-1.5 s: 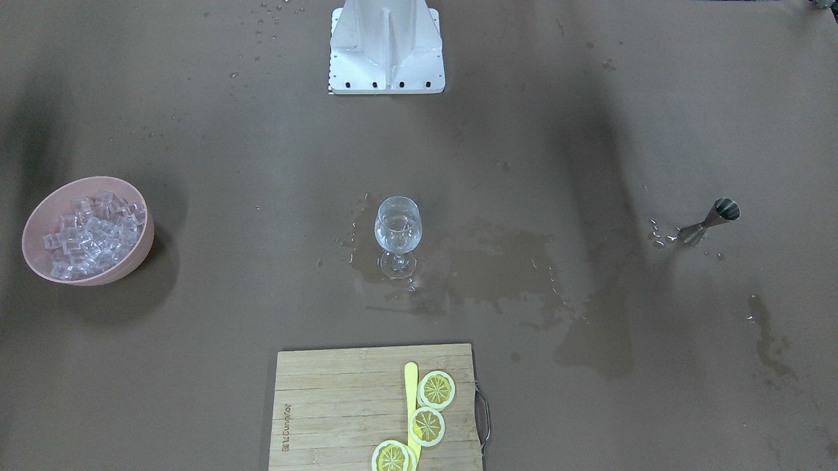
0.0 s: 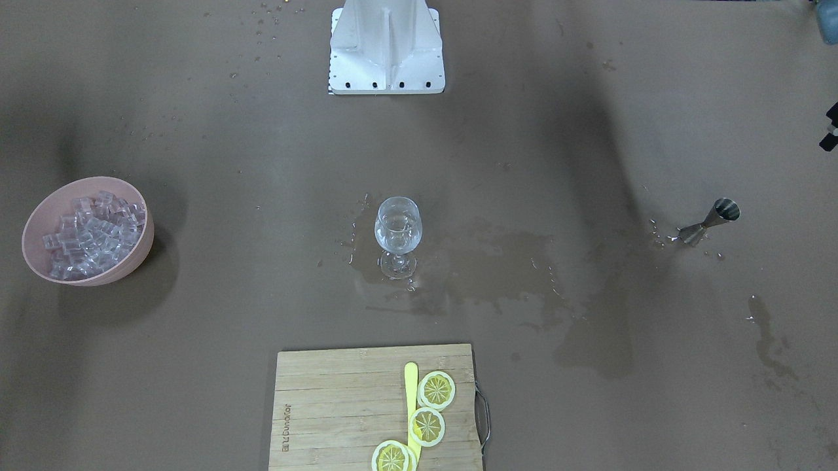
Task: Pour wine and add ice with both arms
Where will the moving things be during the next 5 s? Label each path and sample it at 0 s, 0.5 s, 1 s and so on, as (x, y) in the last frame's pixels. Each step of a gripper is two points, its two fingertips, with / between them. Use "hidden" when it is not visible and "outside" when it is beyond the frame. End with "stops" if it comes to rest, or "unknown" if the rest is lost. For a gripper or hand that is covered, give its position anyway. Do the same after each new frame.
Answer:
robot's left gripper: outside/(823, 149) (820, 168)/(775, 152) (805, 172)/(761, 152) (799, 183)/(755, 163) (771, 205)/(730, 184) (752, 210)/(713, 188) (734, 214)/(696, 194) (734, 216)/(695, 196) (724, 223)/(683, 204) (727, 226)/(686, 209) (730, 233)/(688, 218)
robot's right gripper: outside (39, 196)/outside (73, 217)/(16, 212) (78, 229)/(22, 222) (91, 231)/(36, 225) (104, 230)/(53, 225) (122, 229)/(73, 223) (123, 231)/(76, 225) (117, 233)/(75, 227) (115, 235)/(77, 229) (115, 235)/(84, 230)

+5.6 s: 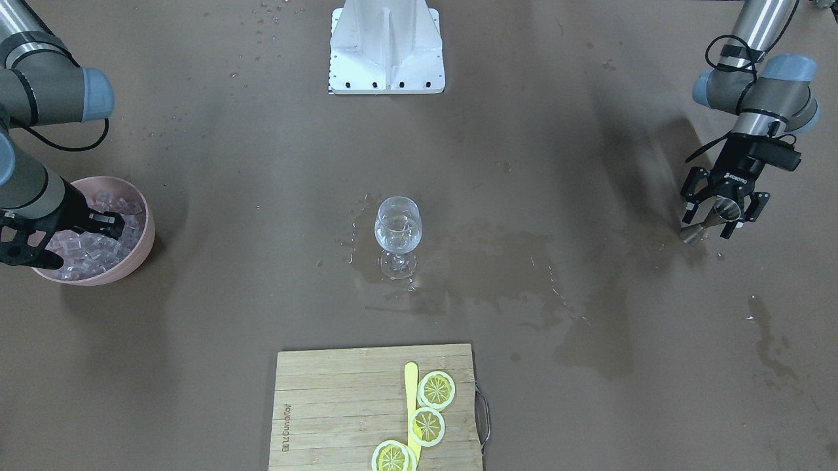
steel jigger: (710, 221) (710, 221) (710, 221) (710, 220) (709, 219) (708, 219) (707, 219) (683, 222) (653, 225) (609, 226) (569, 224)
clear ice cube: (106, 237) (106, 237) (106, 237) (106, 237) (106, 237) (106, 237) (106, 237) (94, 238) (81, 240) (72, 241) (64, 240)
robot's left gripper: (723, 239)/(686, 224) (716, 242)/(685, 230) (715, 240)/(690, 230) (711, 238)/(694, 231) (709, 237)/(694, 232) (706, 237)/(696, 233) (703, 236)/(693, 232) (683, 232)/(673, 227) (642, 240)/(632, 234) (601, 236)/(591, 229) (557, 244)/(546, 236)
robot's right gripper: (117, 234)/(86, 230) (115, 235)/(90, 231) (111, 236)/(87, 233) (109, 237)/(85, 233) (116, 236)/(85, 232) (113, 235)/(86, 231) (109, 235)/(92, 232) (102, 236)/(86, 234) (85, 239)/(68, 237) (74, 241)/(57, 239) (74, 239)/(57, 237)

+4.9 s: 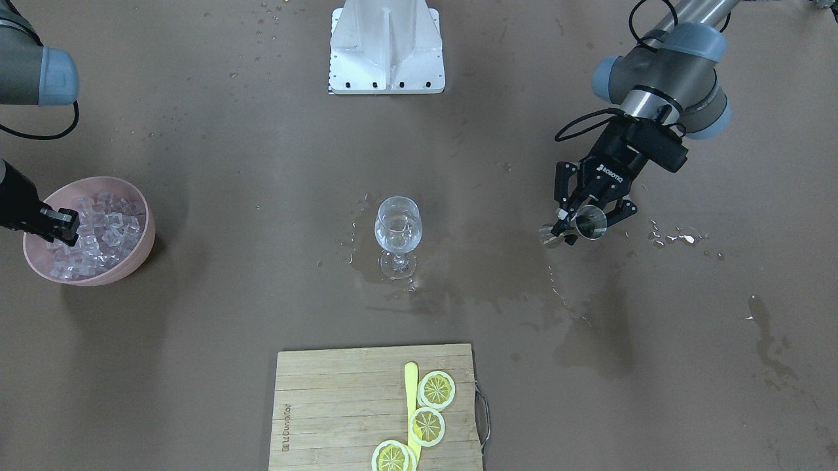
steel jigger: (576, 226) (551, 216) (525, 208) (499, 205) (472, 202) (464, 208) (459, 211) (452, 210) (444, 210) stops
clear ice cube: (65, 242) (62, 235) (57, 230) (50, 228) (43, 227) (40, 226) (38, 226) (38, 224) (37, 221) (37, 218) (45, 216)
robot's left gripper: (567, 244)/(556, 238) (541, 235)/(529, 228) (515, 228)/(502, 221) (481, 218)/(468, 212) (473, 224)/(461, 218) (471, 232)/(459, 226) (470, 235)/(460, 230) (457, 228)/(448, 225) (449, 226)/(440, 223) stops
robot's right gripper: (74, 240)/(57, 238) (72, 237)/(55, 234) (69, 225)/(52, 223) (64, 223)/(47, 221) (56, 224)/(38, 221) (52, 223)/(34, 220) (50, 223)/(33, 220) (47, 223)/(30, 219) (45, 222)/(27, 219) (49, 215)/(31, 212) (58, 212)/(40, 209)

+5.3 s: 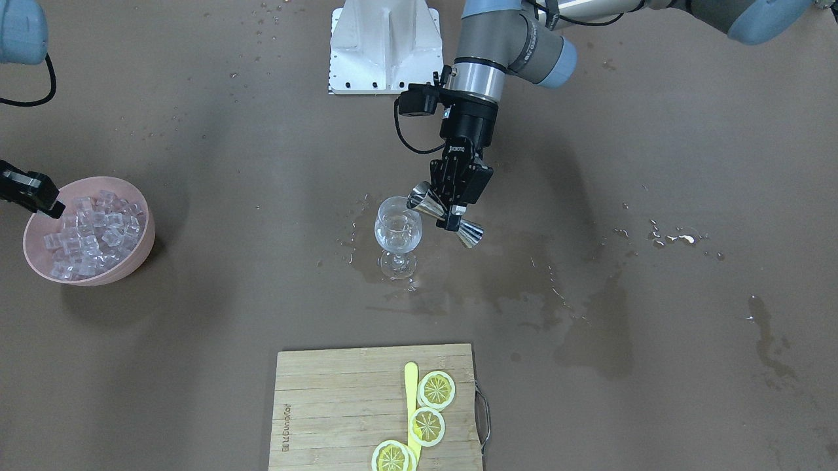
steel jigger: (444, 215) (446, 218) (448, 222) (449, 224) (449, 225) (444, 222) (444, 222) (444, 220) (443, 216) (444, 214) (463, 217)
clear ice cube: (50, 215) (53, 214) (57, 214) (59, 213) (59, 213) (64, 212) (71, 209) (79, 205) (90, 200) (104, 197) (148, 207)
robot's right gripper: (61, 212)/(43, 208) (67, 211)/(49, 207) (70, 211)/(52, 207) (70, 211)/(52, 207) (71, 211)/(53, 207) (75, 208)/(56, 204) (81, 206)/(63, 201) (90, 201)/(72, 197) (100, 197)/(81, 192) (115, 193)/(95, 189) (154, 206)/(134, 201)

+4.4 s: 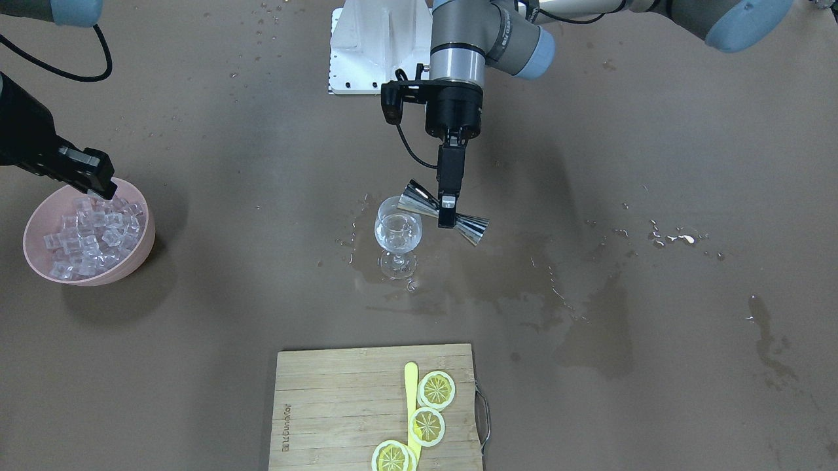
steel jigger: (443, 213) (461, 216) (494, 220) (557, 224) (629, 221) (694, 219) (727, 221) (723, 221) stops
clear ice cube: (99, 196) (143, 206) (196, 210) (266, 204) hidden hidden hidden hidden hidden hidden (398, 235)
robot's left gripper: (448, 230)/(447, 231) (450, 223)/(444, 223) (498, 244)/(488, 241) (560, 248)/(548, 243) (638, 233)/(625, 229) (694, 241)/(681, 237) (729, 239)/(716, 235) (732, 239)/(720, 235) (713, 237)/(703, 232) stops
robot's right gripper: (113, 193)/(93, 189) (148, 204)/(128, 200) (206, 212)/(186, 207) (279, 206)/(257, 202) (360, 215)/(339, 213) (402, 212)/(383, 210) (399, 211)/(381, 209) (395, 212)/(376, 210) (401, 210)/(383, 209) (403, 210)/(385, 208) (412, 210)/(378, 207)

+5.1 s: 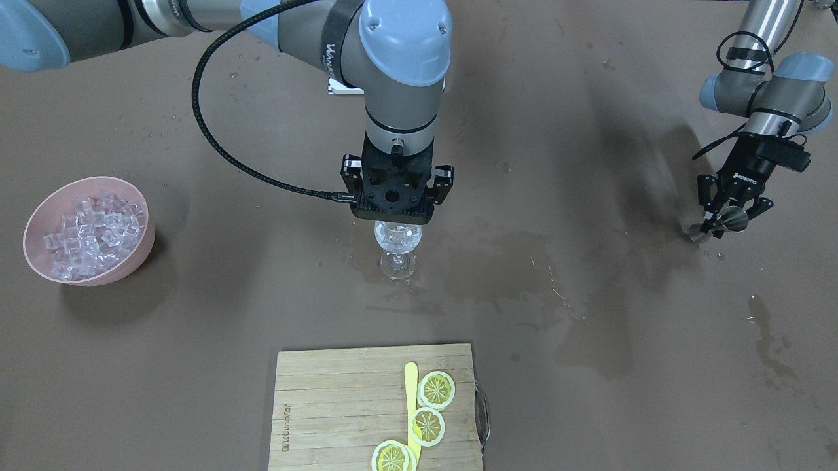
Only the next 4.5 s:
robot's left gripper: (715, 238)/(704, 234) (714, 236)/(703, 231) (715, 235)/(704, 230) (714, 235)/(704, 231) (717, 236)/(701, 229) (722, 237)/(698, 226) (746, 228)/(701, 210) (802, 207)/(755, 189) outside/(829, 201) outside
robot's right gripper: (415, 211)/(375, 207) (342, 220)/(293, 215) (94, 218)/(39, 221) outside outside outside outside outside outside outside

